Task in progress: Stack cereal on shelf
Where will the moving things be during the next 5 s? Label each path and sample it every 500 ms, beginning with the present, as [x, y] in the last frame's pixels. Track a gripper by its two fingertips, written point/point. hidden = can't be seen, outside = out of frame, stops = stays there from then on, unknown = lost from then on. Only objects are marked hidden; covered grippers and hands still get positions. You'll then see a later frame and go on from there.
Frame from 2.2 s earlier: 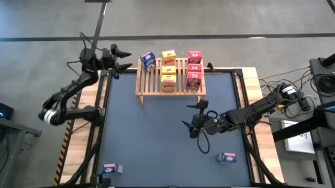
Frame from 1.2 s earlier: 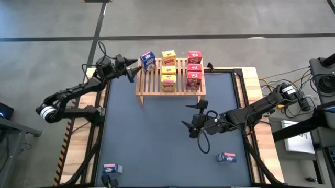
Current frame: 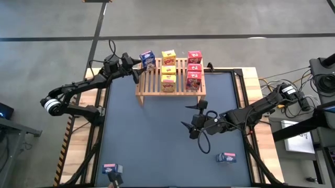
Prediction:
robot's left gripper: [143, 61]/[146, 68] [144, 61]/[146, 66] [142, 60]/[143, 65] [146, 61]/[147, 66] [145, 61]/[146, 66] [145, 61]/[146, 68] [136, 62]/[138, 69] [128, 73]/[130, 81] [122, 87]/[123, 95] [126, 95]/[125, 103] [129, 110]/[126, 117]

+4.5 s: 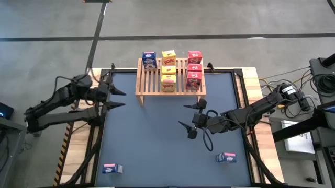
robot's left gripper: [126, 95]/[125, 103] [129, 110]/[126, 117] [120, 117]/[118, 124] [127, 133]/[124, 141] [120, 144]/[118, 153] [111, 151]/[109, 160] [109, 152]/[107, 161] [107, 152]/[106, 161] [110, 158]/[109, 167] [110, 166]/[109, 175] [111, 167]/[110, 177]
robot's right gripper: [178, 120]/[183, 107] [176, 121]/[181, 107] [170, 121]/[176, 107] [170, 117]/[176, 104] [170, 118]/[176, 105] [170, 119]/[176, 106] stops

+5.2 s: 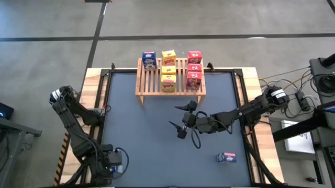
blue cereal box: [113, 169] [113, 169] [113, 169] [113, 168] [113, 168] [116, 161] [123, 144] [128, 123] [127, 102] [125, 92] [123, 84]
robot's left gripper: [113, 167]/[112, 177] [110, 162]/[109, 177] [107, 160]/[106, 174] [108, 158]/[107, 172] [108, 162]/[107, 171] [113, 160]/[112, 168] [119, 151]/[118, 158] [121, 120]/[122, 127] [119, 101]/[121, 108] [117, 93]/[120, 100] [115, 84]/[118, 90]

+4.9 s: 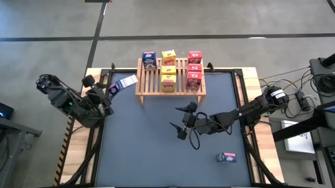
blue cereal box: [123, 85] [124, 84] [130, 85] [134, 87] [135, 82] [138, 74] [141, 72] [145, 72] stops
robot's left gripper: [114, 84]/[118, 90] [117, 83]/[121, 89] [122, 85]/[126, 91] [125, 85]/[128, 92] [128, 80]/[130, 86] [130, 71]/[132, 78] [135, 68]/[136, 74] [141, 66]/[141, 72] [141, 68]/[141, 74] stops

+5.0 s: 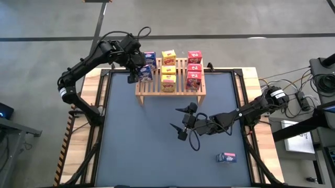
robot's left gripper: [143, 67]/[142, 75] [144, 67]/[143, 75] [145, 68]/[145, 73] [146, 66]/[146, 72] [146, 65]/[146, 73] [141, 61]/[141, 71] [132, 58]/[134, 68] [127, 74]/[126, 83] [129, 100]/[125, 109] [142, 118]/[140, 127] [152, 130]/[150, 139]
robot's right gripper: [170, 123]/[175, 110] [170, 123]/[175, 110] [170, 123]/[175, 110] [170, 123]/[175, 110] [170, 123]/[175, 110] [170, 123]/[175, 110] [170, 123]/[175, 110] [169, 124]/[174, 111] [176, 145]/[176, 128] [195, 164]/[194, 148] [216, 156]/[220, 142]

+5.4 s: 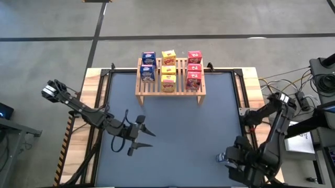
blue cereal box: [226, 158] [226, 158] [226, 158] [226, 158] [215, 154] [201, 148] [190, 144] [187, 143] [186, 142] stops
robot's left gripper: [155, 137]/[153, 146] [156, 136]/[154, 144] [158, 137]/[156, 145] [160, 138]/[158, 147] [161, 139]/[159, 147] [164, 133]/[164, 142] [173, 132]/[174, 147] [178, 134]/[179, 148] [179, 135]/[179, 150] [179, 135]/[180, 146] [179, 136]/[180, 144]
robot's right gripper: [226, 165]/[229, 150] [229, 163]/[232, 149] [226, 166]/[228, 152] [226, 163]/[227, 155] [226, 165]/[226, 158] [205, 152]/[206, 146] [192, 146]/[192, 140] [190, 147]/[190, 140] [188, 145]/[188, 139] [186, 143]/[186, 136] [185, 143]/[186, 136]

